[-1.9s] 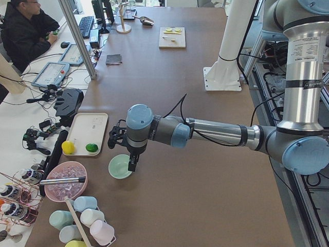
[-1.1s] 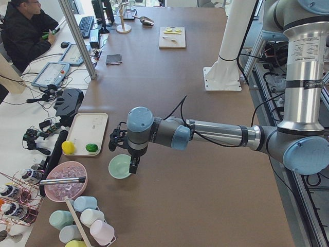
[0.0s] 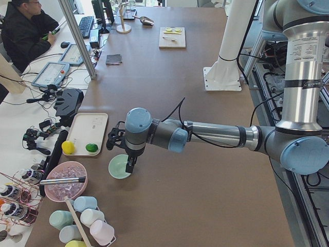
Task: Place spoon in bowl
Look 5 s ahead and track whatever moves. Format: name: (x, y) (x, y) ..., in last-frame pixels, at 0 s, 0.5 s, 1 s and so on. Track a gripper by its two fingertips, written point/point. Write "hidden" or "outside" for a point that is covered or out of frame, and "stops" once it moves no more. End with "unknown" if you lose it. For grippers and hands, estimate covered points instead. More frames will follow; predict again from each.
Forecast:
light green bowl: (121, 167) (121, 167) (121, 167) (121, 167) (121, 166) (121, 161) (121, 156) (121, 124) (124, 96) (138, 86) (152, 76)
left gripper: (129, 173)/(130, 170) (123, 177)/(124, 174) (118, 182)/(119, 179) (115, 186)/(116, 183) (120, 187)/(121, 184) (120, 180)/(121, 178) (120, 173)/(121, 171) (125, 139)/(125, 137) (131, 108)/(131, 106) (144, 96)/(145, 94) (157, 84)/(159, 82)

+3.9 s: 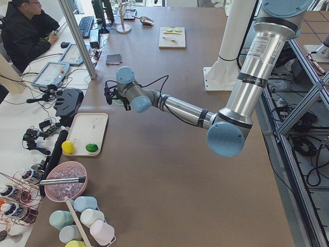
light green bowl: (121, 98) (135, 88) (149, 79) (160, 71) (160, 73) stops
left gripper: (128, 111)/(127, 109) (141, 99)/(141, 97) (154, 86)/(155, 85) (163, 77)/(165, 75) (158, 75)/(161, 73) (154, 73)/(157, 71) (150, 71)/(154, 69) (149, 72)/(153, 70) (149, 72)/(153, 70) (149, 72)/(153, 70) (143, 78)/(147, 76)
right gripper: outside outside outside (159, 23)/(160, 22) (161, 27)/(162, 26) (162, 31)/(163, 30) (164, 34)/(165, 33) (164, 36)/(165, 35) (164, 37)/(165, 36) (164, 37)/(165, 36) (161, 38)/(162, 37)

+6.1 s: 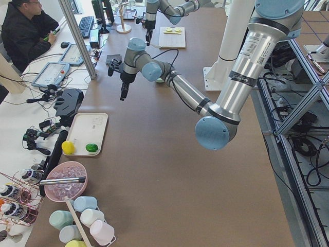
white spoon: (154, 46) (156, 55) (156, 61) (156, 67) (156, 72) (156, 74) stops
left gripper: (122, 100)/(124, 98) (116, 115)/(117, 112) (115, 120)/(117, 117) (115, 123)/(117, 120) (115, 125)/(117, 122) (116, 125)/(117, 122) (116, 126)/(118, 123) (118, 137)/(119, 133) (120, 147)/(120, 144) (121, 157)/(121, 153) (122, 163)/(122, 160)
right gripper: (148, 46)/(148, 44) (149, 55)/(150, 54) (150, 62)/(151, 60) (151, 69)/(152, 67) (150, 70)/(151, 69) (147, 65)/(148, 64) (144, 57)/(145, 56) (147, 39)/(148, 37) (150, 20)/(151, 19) (155, 11)/(156, 10) outside

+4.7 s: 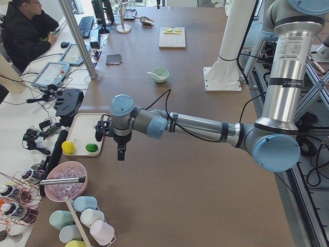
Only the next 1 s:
left gripper: (121, 161)/(121, 157) (122, 164)/(123, 161) (124, 168)/(125, 164)

